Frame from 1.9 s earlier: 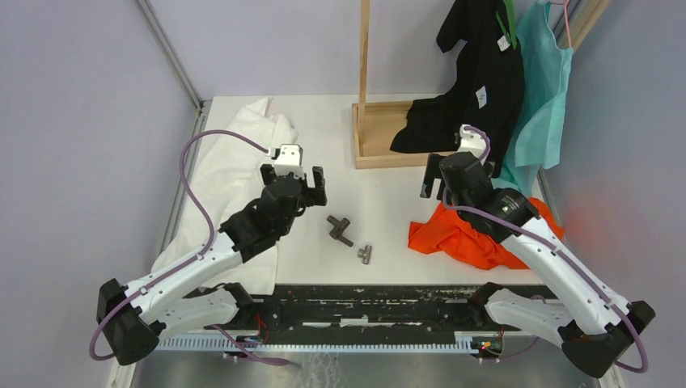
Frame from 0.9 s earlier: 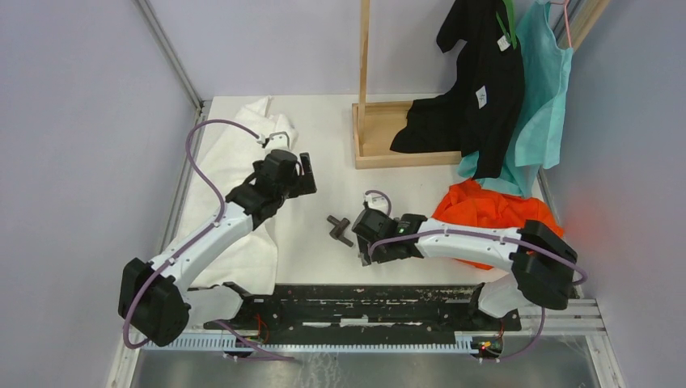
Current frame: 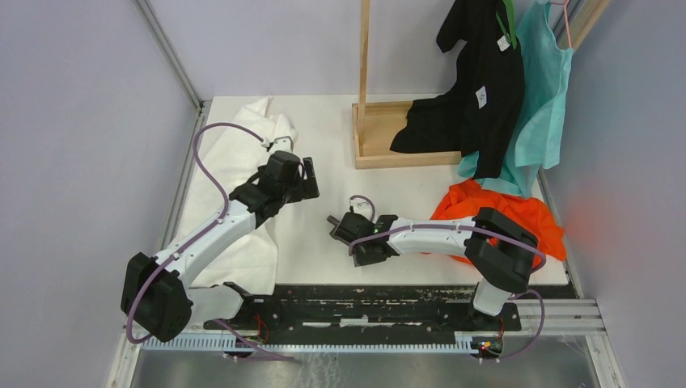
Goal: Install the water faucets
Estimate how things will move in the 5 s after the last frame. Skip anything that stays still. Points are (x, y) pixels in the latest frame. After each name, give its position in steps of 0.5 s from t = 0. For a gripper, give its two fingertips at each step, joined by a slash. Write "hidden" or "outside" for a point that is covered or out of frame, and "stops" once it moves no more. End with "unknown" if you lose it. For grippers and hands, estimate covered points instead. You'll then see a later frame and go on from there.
small silver tee fitting: hidden hidden hidden (370, 237) (366, 238) (364, 239) (363, 237) (350, 216) hidden hidden hidden
robot's left gripper: (285, 190)/(314, 185) (292, 192)/(321, 188) (287, 176)/(313, 172) (332, 192)/(344, 195) (355, 215)/(364, 221) (360, 230)/(365, 232) (367, 236)/(369, 237) (349, 212)/(353, 212) (316, 190)/(322, 191) (309, 192)/(315, 192) (309, 198)/(315, 198)
robot's right gripper: (360, 260)/(372, 258) (365, 256)/(370, 255) (381, 232)/(385, 229) (375, 237)/(378, 232) (369, 240)/(372, 235) (368, 240)/(370, 234) (369, 242)/(371, 236) (370, 246)/(389, 216) (379, 226)/(408, 210) (374, 230)/(403, 215) (376, 230)/(405, 215)

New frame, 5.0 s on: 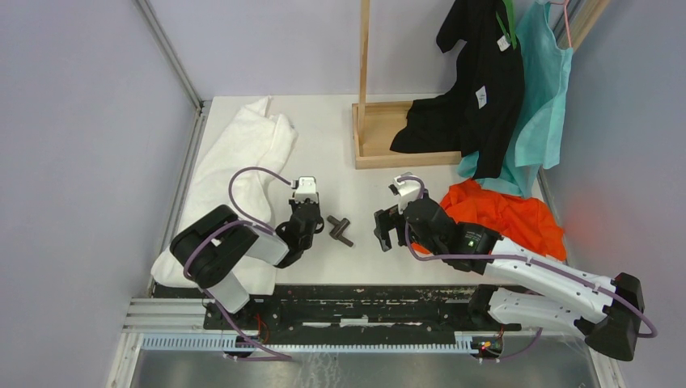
robot's left gripper: (309, 199)/(315, 199) (311, 202)/(319, 201) (303, 201)/(325, 200) (307, 196)/(331, 195) (323, 203)/(334, 202) (330, 207)/(340, 206) (326, 207)/(335, 206) (322, 205)/(328, 204) (329, 198)/(334, 197) (355, 199)/(358, 199) (361, 200)/(363, 200)
robot's right gripper: (376, 230)/(405, 215) (376, 231)/(405, 216) (376, 232)/(405, 217) (375, 233)/(404, 218) (376, 233)/(404, 218) (375, 235)/(403, 219) (376, 237)/(404, 221) (374, 241)/(401, 224) (386, 209)/(414, 209) (367, 178)/(385, 189) (361, 185)/(376, 196)

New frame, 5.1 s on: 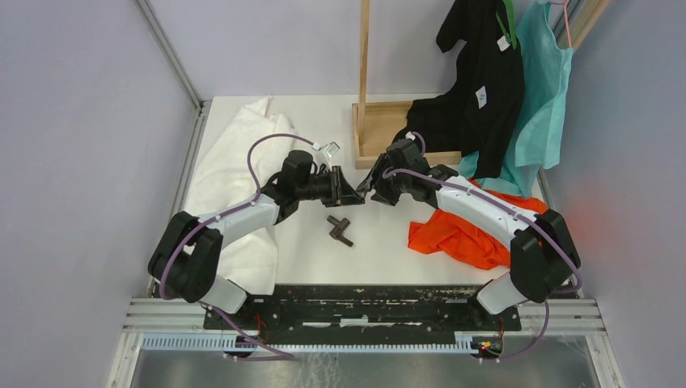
small silver tee fitting: (361, 192) (366, 201) (368, 203) (360, 204) (339, 204) hidden hidden hidden hidden (337, 204) (337, 204)
robot's left gripper: (361, 200)/(364, 200) (352, 202)/(368, 201) (316, 196)/(338, 194) (284, 191)/(311, 185) (268, 198)/(296, 190) (296, 207)/(323, 207) (322, 226)/(340, 227) (347, 241)/(361, 243) (341, 223)/(359, 225) (295, 215)/(314, 210) (291, 222)/(310, 216)
robot's right gripper: (359, 188)/(372, 196) (366, 194)/(369, 196) (379, 199)/(384, 199) (349, 196)/(354, 196) (332, 202)/(345, 202) (355, 174)/(380, 176) (414, 198)/(441, 204) (419, 203)/(446, 209) (392, 211)/(417, 216) (349, 217)/(374, 222) (353, 221)/(369, 224)

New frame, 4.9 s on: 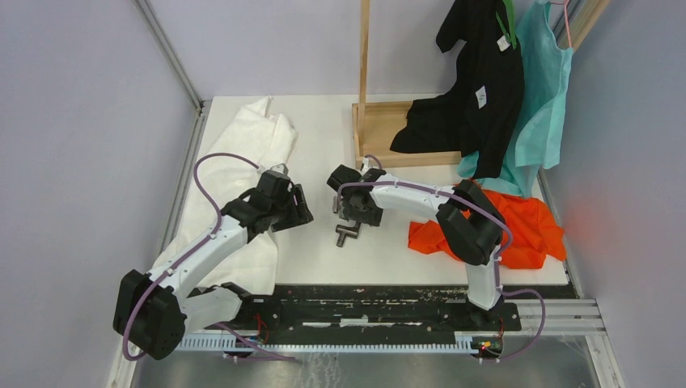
dark metal faucet with lever: (347, 232) (346, 233) (384, 219) (384, 216) (383, 213) (384, 214) (379, 218) (376, 225) stops
robot's left gripper: (292, 222)/(311, 217) (292, 222)/(312, 216) (323, 220)/(339, 216) (360, 221)/(373, 222) (371, 224)/(378, 223) (375, 226)/(376, 226) (367, 226)/(368, 227) (362, 232)/(362, 234) stops
robot's right gripper: (351, 218)/(371, 222) (359, 225)/(360, 225) (395, 215)/(397, 216) (395, 212)/(397, 214) (391, 209)/(393, 211) (383, 203)/(398, 218) (388, 217)/(407, 206) (373, 230)/(381, 214) (369, 235)/(370, 225) stops

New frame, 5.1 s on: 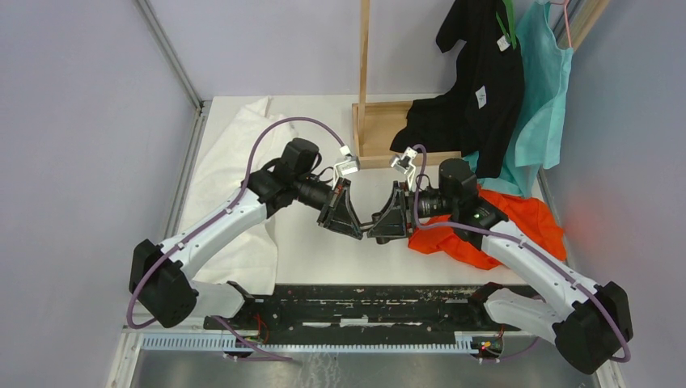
small silver tee fitting: hidden hidden hidden hidden hidden (337, 204) (337, 204) (337, 204) (349, 187) (362, 169) (357, 170)
dark metal faucet with lever: (378, 227) (378, 227) (379, 227) (380, 227) (394, 221) (410, 218) (410, 219) (410, 221) (417, 212) (424, 203) (412, 200)
robot's left gripper: (363, 233)/(363, 235) (363, 233)/(363, 235) (363, 233)/(363, 235) (363, 233)/(362, 234) (329, 186)/(339, 193) (329, 192)/(347, 195) (328, 201)/(345, 204) (333, 206)/(341, 207) (351, 201)/(353, 201) (369, 172)/(370, 172) (367, 177)/(367, 176)
robot's right gripper: (368, 234)/(368, 228) (367, 235)/(367, 229) (365, 234)/(365, 227) (363, 229)/(363, 226) (381, 212)/(386, 211) (403, 210)/(411, 210) (403, 217)/(410, 217) (397, 217)/(404, 217) (388, 213)/(394, 213) (407, 198)/(413, 191) (410, 189)/(416, 178)

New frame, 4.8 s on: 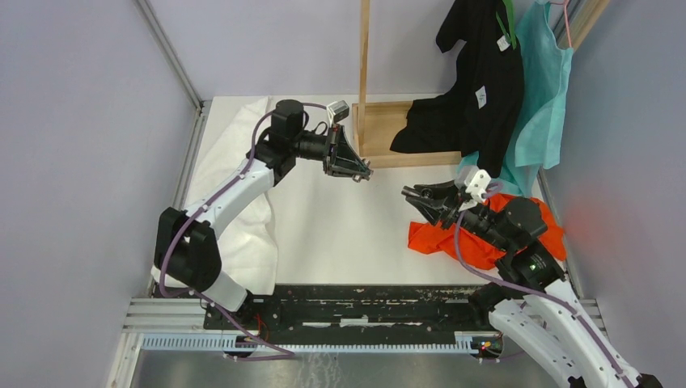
small silver tee fitting: (362, 170) (350, 169) (342, 177) (338, 189) (334, 197) (332, 200) (330, 202) (329, 204) stops
dark metal faucet with lever: (423, 198) (395, 202) (384, 204) (378, 215) (371, 226) (367, 224) (363, 221) (361, 221) stops
robot's left gripper: (370, 174)/(370, 173) (358, 175)/(358, 174) (348, 179)/(348, 178) (346, 194)/(347, 192) (341, 200)/(342, 199) (340, 203)/(341, 202) (338, 205)/(338, 204) (338, 208)/(338, 206) (337, 211)/(337, 210) stops
robot's right gripper: (407, 195)/(413, 186) (386, 198)/(390, 186) (367, 204)/(370, 195) (367, 210)/(369, 201) (360, 225)/(362, 218) (349, 227)/(350, 220) (345, 219)/(348, 214) stops

